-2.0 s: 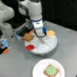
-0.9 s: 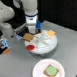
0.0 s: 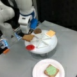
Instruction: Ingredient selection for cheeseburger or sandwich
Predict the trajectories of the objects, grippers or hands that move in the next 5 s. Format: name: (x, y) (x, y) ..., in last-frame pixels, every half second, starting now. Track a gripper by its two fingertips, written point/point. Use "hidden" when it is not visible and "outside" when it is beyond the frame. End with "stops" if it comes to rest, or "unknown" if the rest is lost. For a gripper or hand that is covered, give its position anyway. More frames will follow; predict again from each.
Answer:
gripper: (29, 32)/(33, 24) (30, 34)/(32, 26) (32, 40)/(33, 31) (32, 43)/(33, 32) (30, 45)/(32, 34) (29, 47)/(30, 36) (29, 49)/(30, 38) (28, 52)/(29, 41) (27, 53)/(29, 42) (25, 54)/(27, 43) (25, 54)/(28, 43)

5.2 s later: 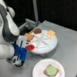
red tomato slice: (30, 47) (30, 47) (30, 47) (30, 47) (30, 47) (30, 47) (30, 47) (31, 47) (31, 47) (30, 45) (29, 41)
gripper: (25, 54)/(28, 44) (26, 53)/(29, 44) (27, 52)/(29, 43) (27, 50)/(30, 41) (29, 50)/(31, 40) (29, 50)/(31, 40) (29, 50)/(31, 40) (29, 47)/(30, 44) (31, 46)/(31, 45) (31, 45)/(31, 45) (30, 40)/(30, 40)

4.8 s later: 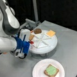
red tomato slice: (29, 42) (29, 39) (31, 38) (36, 40) (43, 47) (45, 55) (46, 59) hidden hidden hidden hidden
gripper: (30, 42)/(30, 42) (30, 38)/(30, 38) (31, 39)/(31, 38) (36, 40)/(37, 39) (43, 47)/(43, 46) (45, 55)/(45, 54) (47, 62)/(48, 62) (51, 67)/(51, 67) (52, 71)/(52, 70) (52, 71)/(53, 71) (53, 71)/(53, 70)

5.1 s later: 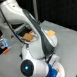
red tomato slice: hidden hidden hidden (54, 69) (55, 67) (53, 66) (52, 66) stops
green lettuce leaf: (51, 70) (51, 70) hidden hidden hidden hidden hidden (44, 75) stops
gripper: (53, 71)/(53, 70) (52, 71)/(53, 70) (52, 70)/(52, 69) (51, 71)/(53, 67) (49, 74)/(55, 64) (48, 74)/(54, 64) (47, 72)/(52, 62) (45, 70)/(51, 60) (43, 63)/(49, 54) (43, 53)/(50, 44) (35, 43)/(43, 35)

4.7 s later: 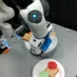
gripper: (41, 48)/(48, 40) (32, 39)/(40, 33) (33, 35)/(40, 30) (37, 38)/(44, 32) (37, 39)/(44, 34) (37, 39)/(44, 34) (36, 40)/(43, 35) (35, 39)/(42, 35) (36, 40)/(43, 36) stops

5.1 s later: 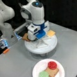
bread slice: (28, 37) (28, 37) (28, 37) (28, 37) (28, 37) (28, 37) (28, 38) (27, 39) (27, 42) (28, 44) (30, 46)
brown burger patty: hidden hidden hidden hidden hidden hidden hidden (34, 32) (32, 34) (30, 35) (28, 38)
yellow cheese slice: (51, 33) (51, 33) (51, 33) (51, 33) (51, 33) (51, 33) (51, 33) (49, 32) (46, 31) (43, 31) (39, 31)
gripper: (36, 41)/(43, 36) (36, 39)/(43, 35) (37, 40)/(44, 36) (37, 41)/(44, 36) (37, 41)/(44, 37) (38, 42)/(44, 37) (38, 43)/(44, 38) (38, 43)/(43, 37) (39, 43)/(42, 37) (40, 43)/(40, 37) (41, 43)/(39, 37)

